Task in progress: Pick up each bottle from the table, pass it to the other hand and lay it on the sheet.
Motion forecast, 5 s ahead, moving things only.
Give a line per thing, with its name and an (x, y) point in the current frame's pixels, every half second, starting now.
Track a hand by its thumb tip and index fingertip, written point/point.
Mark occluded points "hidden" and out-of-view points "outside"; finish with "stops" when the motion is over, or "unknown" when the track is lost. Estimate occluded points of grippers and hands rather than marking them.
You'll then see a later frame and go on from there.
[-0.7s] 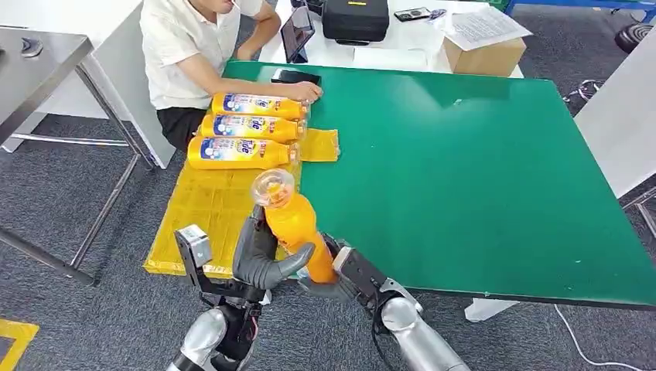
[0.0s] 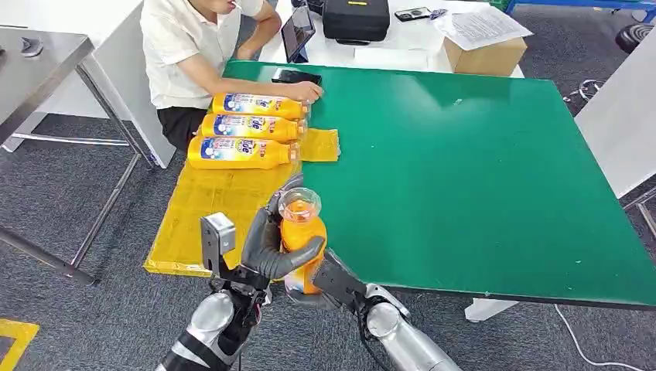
orange detergent bottle: (303, 245) (309, 248) (309, 252) (305, 256) (300, 258) (293, 252) (287, 245) (274, 236) (258, 223) (248, 224) (238, 224)
left robot hand: (323, 240)/(301, 176) (332, 246)/(303, 196) (333, 248)/(300, 206) (327, 247)/(295, 209) (322, 246)/(291, 210) (319, 247)/(289, 207) (315, 249)/(288, 203) (305, 242)/(279, 195) (291, 230)/(265, 184) (281, 231)/(274, 192) (272, 232)/(282, 199)
right robot hand: (288, 294)/(309, 248) (292, 297)/(311, 251) (291, 297)/(312, 250) (287, 295)/(311, 247) (283, 293)/(310, 244) (279, 295)/(309, 243) (274, 297)/(307, 241) (276, 295)/(300, 236) (282, 292)/(290, 228) (319, 278)/(348, 218) (356, 264)/(406, 209)

